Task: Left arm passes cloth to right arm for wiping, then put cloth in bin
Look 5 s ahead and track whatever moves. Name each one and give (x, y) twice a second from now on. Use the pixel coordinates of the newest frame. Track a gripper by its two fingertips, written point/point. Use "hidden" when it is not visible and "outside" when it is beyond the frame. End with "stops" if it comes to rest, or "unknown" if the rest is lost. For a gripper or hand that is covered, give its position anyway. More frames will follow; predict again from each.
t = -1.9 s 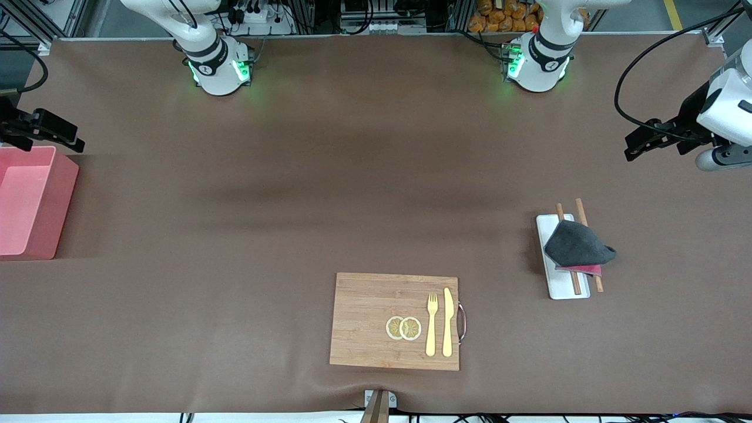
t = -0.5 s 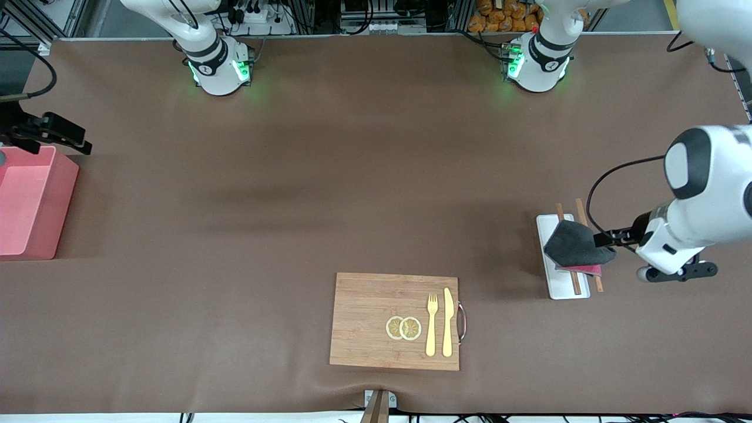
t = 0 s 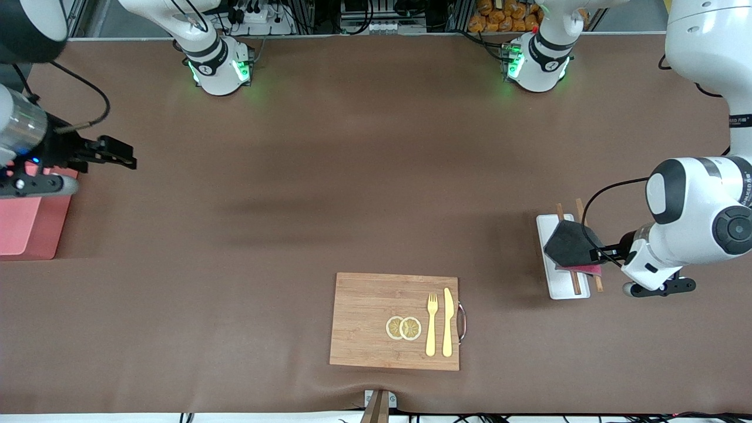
dark grey and pink cloth: (575, 247) (575, 247) (575, 248) (575, 248) (577, 248) (554, 230) (473, 210) (385, 210) (324, 211) (315, 211) (324, 219)
robot's left gripper: (594, 257)/(616, 254) (593, 257)/(610, 255) (589, 258)/(599, 256) (594, 259)/(597, 259) (593, 259)/(595, 258) (573, 241)/(575, 241) (486, 219)/(488, 219) (386, 215)/(388, 214) (335, 216)/(336, 215) (330, 219)/(331, 218) (326, 226)/(337, 217)
robot's right gripper: (89, 168)/(134, 165) (121, 188)/(163, 183) (152, 186)/(190, 189) (160, 183)/(197, 190) (165, 185)/(201, 192) (190, 189)/(221, 205) (234, 199)/(259, 223) (281, 207)/(303, 232) (312, 207)/(331, 234) (317, 212)/(331, 231) (311, 220)/(311, 220)

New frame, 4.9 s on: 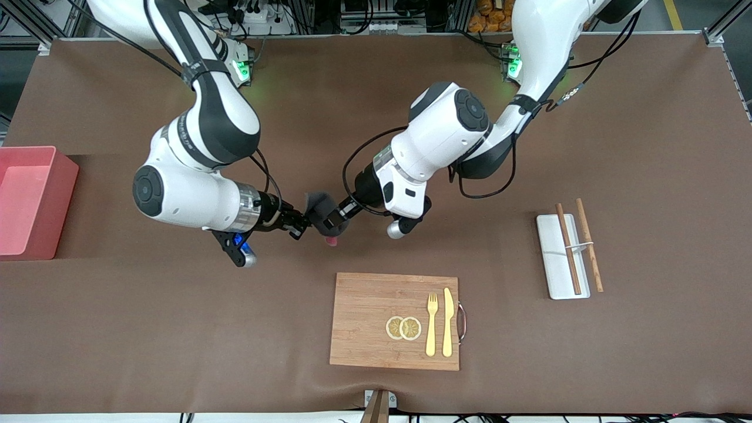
dark grey and pink cloth: (324, 216) (323, 232) (317, 233) (306, 236) (249, 233) (186, 228) (122, 220) (80, 206) (80, 204) (96, 208) (151, 220)
robot's left gripper: (327, 224)/(335, 218) (386, 227)/(413, 205) (502, 215)/(538, 201) (566, 201)/(608, 193) (590, 179)/(637, 174) (612, 173)/(661, 169) (640, 161)/(689, 156) (636, 156)/(686, 152) (632, 155)/(682, 151) stops
robot's right gripper: (311, 221)/(312, 221) (310, 217)/(311, 217) (308, 218)/(308, 219) (294, 222)/(294, 223) (225, 233)/(226, 233) (162, 227)/(162, 227) (79, 214)/(80, 214) (33, 199)/(34, 199) (26, 191)/(27, 191) (64, 210)/(65, 210) (133, 229)/(133, 229)

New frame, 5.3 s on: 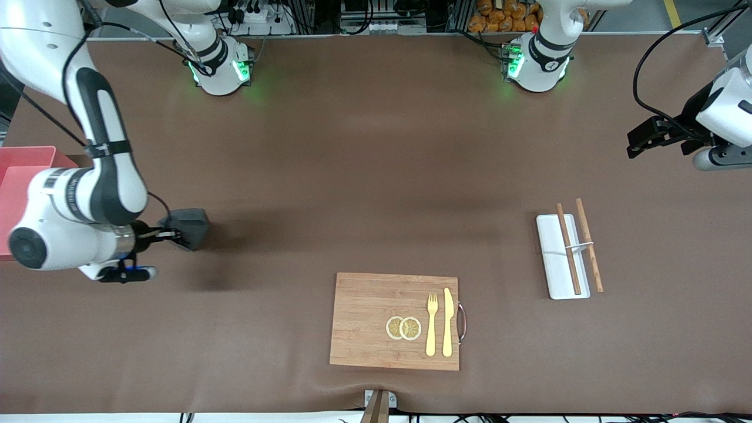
dark grey and pink cloth: (188, 228) (190, 229) (124, 206) (42, 189) (8, 192) (9, 197) (15, 201) (14, 207) stops
robot's left gripper: (631, 154)/(680, 151) (632, 153)/(682, 149) (633, 152)/(683, 149) (633, 152)/(682, 149) (633, 152)/(682, 149) (633, 152)/(682, 149) (633, 152)/(682, 148) (638, 150)/(689, 147) (650, 147)/(701, 143) stops
robot's right gripper: (173, 232)/(174, 232) (172, 225)/(173, 225) (85, 197)/(86, 197) outside outside outside outside outside/(37, 197) (54, 182)/(102, 177) (51, 156)/(97, 156) (28, 140)/(75, 143)

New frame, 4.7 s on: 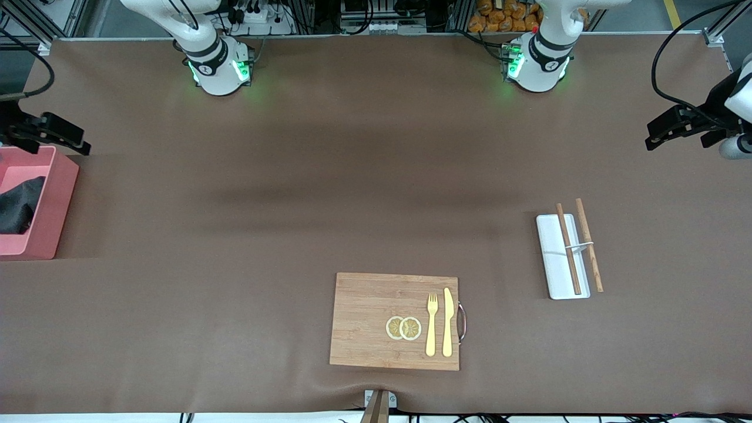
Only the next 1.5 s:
robot's right gripper: (40, 150)/(87, 151) (27, 139)/(74, 142) stops

